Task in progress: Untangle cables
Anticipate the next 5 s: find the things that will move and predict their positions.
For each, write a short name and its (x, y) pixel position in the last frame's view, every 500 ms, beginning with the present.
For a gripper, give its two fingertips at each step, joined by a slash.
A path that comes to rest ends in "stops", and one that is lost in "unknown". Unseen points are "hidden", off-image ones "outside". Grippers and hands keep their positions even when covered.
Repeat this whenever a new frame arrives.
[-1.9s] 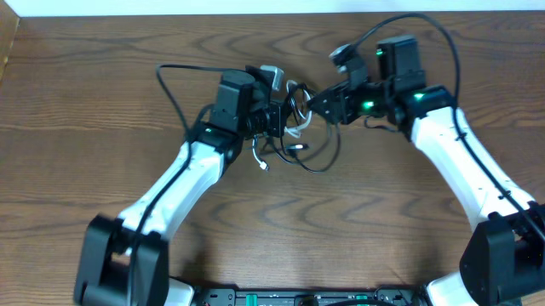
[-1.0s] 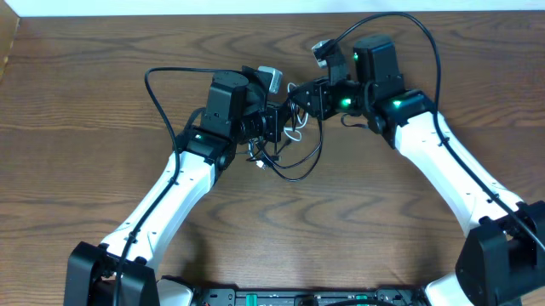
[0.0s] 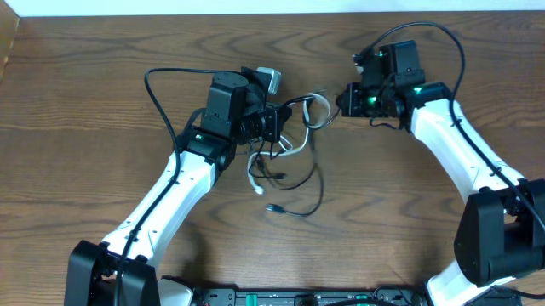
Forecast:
white cable: (291, 139) (301, 126) (287, 130) (284, 131) (298, 125) (362, 104) (331, 112) (268, 124) (269, 122) (271, 126) (271, 127)
black cable: (291, 149) (313, 132) (306, 128) (304, 128) (312, 125) (362, 110) (328, 117) (271, 128) (267, 134) (264, 146) (264, 147)
black cable: (300, 157) (294, 144) (289, 144) (287, 144) (299, 138) (362, 112) (335, 121) (289, 137) (285, 142) (284, 148) (284, 149)
robot's left gripper: (288, 110)/(290, 110) (286, 109)/(288, 110) (286, 110)/(287, 110) (284, 110)/(285, 110) (283, 113)/(284, 114) (266, 124)/(267, 124) (239, 127)/(240, 127) (222, 131)/(224, 131) (229, 133)/(245, 133) (262, 95)/(284, 97) (270, 105)/(290, 107)
robot's right gripper: (339, 101)/(339, 101) (356, 98)/(364, 97) (314, 100)/(322, 95) (288, 103)/(299, 100) (311, 90)/(311, 90) (400, 66)/(400, 66) (413, 80)/(413, 80) (374, 86)/(374, 86) (334, 93)/(351, 94) (352, 88)/(370, 91) (352, 93)/(370, 95)

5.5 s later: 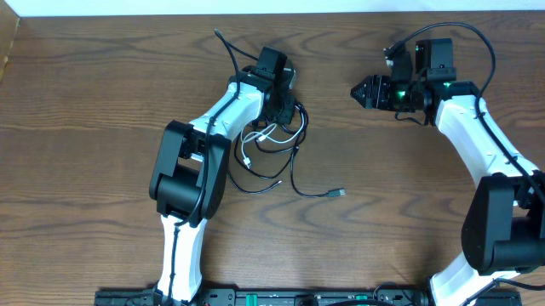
white cable: (271, 129) (270, 125) (269, 121) (277, 113) (300, 98) (312, 90) (284, 108) (261, 137) (290, 147) stops
black cable: (264, 148) (264, 145) (264, 142) (275, 130) (301, 103) (315, 89) (306, 105) (306, 120) (325, 108) (328, 103) (328, 101)
black cable: (284, 150) (285, 144) (286, 138) (292, 125) (306, 102) (313, 90) (294, 105) (276, 120) (292, 111) (296, 108) (291, 105)
robot's left gripper: (284, 114)/(286, 115) (294, 97)/(295, 97) (273, 96)/(275, 96) (277, 94)/(278, 94) (278, 83)/(279, 83) (256, 78)/(257, 78) (233, 74)/(235, 74) (256, 82)/(257, 82) (283, 109)/(299, 104) (248, 109)/(284, 101) (222, 108)/(258, 97)
robot's right gripper: (352, 92)/(371, 95) (344, 91)/(361, 91) (317, 95)/(332, 91) (292, 99)/(315, 98) (323, 98)/(348, 104) (366, 101)/(391, 110) (394, 105)/(421, 117) (384, 100)/(412, 110) (374, 85)/(404, 84) (331, 101)/(358, 95) (302, 115)/(326, 111)

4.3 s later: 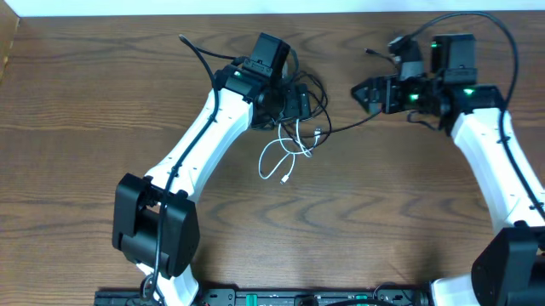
white cable: (290, 150) (287, 148) (287, 145) (303, 131) (351, 101) (359, 126) (359, 126) (359, 126) (359, 128) stops
robot's left gripper: (273, 116)/(307, 109) (227, 108)/(263, 98) (221, 108)/(257, 97) (219, 110)/(256, 100) (220, 110)/(256, 100) (233, 108)/(269, 100) stops
robot's right gripper: (350, 93)/(380, 88) (300, 115)/(324, 109) (303, 118)/(317, 116) (314, 79)/(314, 79) (387, 7)/(387, 7) (391, 15)/(407, 13) (330, 68)/(353, 60) (310, 95)/(327, 84) (315, 103)/(322, 98) (330, 95)/(333, 95) (309, 113)/(323, 115)

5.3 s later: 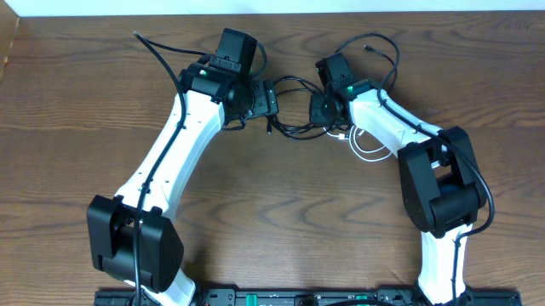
white cable: (359, 132) (359, 132) (359, 132) (355, 129) (352, 127) (349, 123) (348, 114) (379, 82) (461, 88) (509, 61) (518, 24)
robot's left gripper: (236, 111)/(271, 104) (235, 113)/(271, 105) (235, 113)/(271, 105) (235, 113)/(271, 106) (235, 113)/(271, 106) (237, 114)/(273, 106) (279, 136)/(303, 130) (292, 134)/(306, 130) (293, 133)/(307, 128) (272, 87)/(296, 84) (264, 82)/(289, 78)
robot's right gripper: (318, 115)/(323, 115) (320, 125)/(323, 125) (318, 122)/(322, 122) (316, 108)/(316, 108) (355, 60)/(368, 60) (339, 111)/(350, 113) (337, 97)/(337, 97) (379, 32)/(379, 32) outside outside outside

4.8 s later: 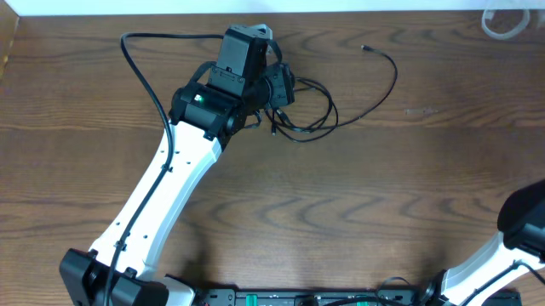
white cable: (515, 19) (521, 33) stops
black cable: (332, 107) (332, 107) (332, 107) (332, 107) (332, 107) (332, 107) (332, 107) (327, 105) (320, 102) (301, 87) (273, 68)
robot's left gripper: (266, 83)/(291, 79) (262, 80)/(287, 76) (264, 97)/(288, 92) (264, 121)/(286, 116) (271, 128)/(287, 120) (282, 126)/(295, 117) (291, 131)/(300, 125) (294, 128)/(295, 127) (289, 83)/(291, 82) (273, 50)/(275, 50) (231, 6)/(233, 6)
robot's right gripper: outside outside (419, 34)/(439, 47) (342, 70)/(374, 77) (347, 70)/(379, 77) (348, 74)/(381, 80) (349, 74)/(382, 81) (348, 74)/(382, 81) (339, 76)/(373, 82) (333, 75)/(365, 80) (319, 78)/(347, 84)

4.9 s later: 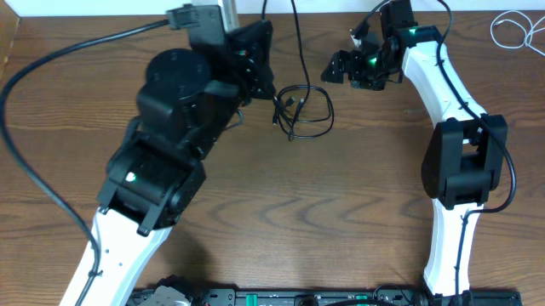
black cable: (288, 64) (232, 79) (201, 94) (238, 109) (274, 125) (322, 124) (395, 90) (468, 55) (527, 61) (523, 56) (518, 53)
black cable: (303, 111) (274, 127) (254, 137) stops
robot's left gripper: (261, 23)/(263, 23) outside (145, 2)/(148, 1) (227, 51)/(229, 51) (297, 71)/(298, 73) (301, 83)/(302, 84) (292, 78)/(310, 92) (294, 77)/(312, 90) (291, 75)/(310, 88) (289, 73)/(308, 85) (288, 78)/(307, 89)
robot's right gripper: (322, 77)/(349, 84) (307, 85)/(333, 86) (290, 100)/(308, 91) (288, 87)/(298, 61) (299, 91)/(305, 41) (300, 60)/(300, 60) outside outside outside outside (524, 51)/outside

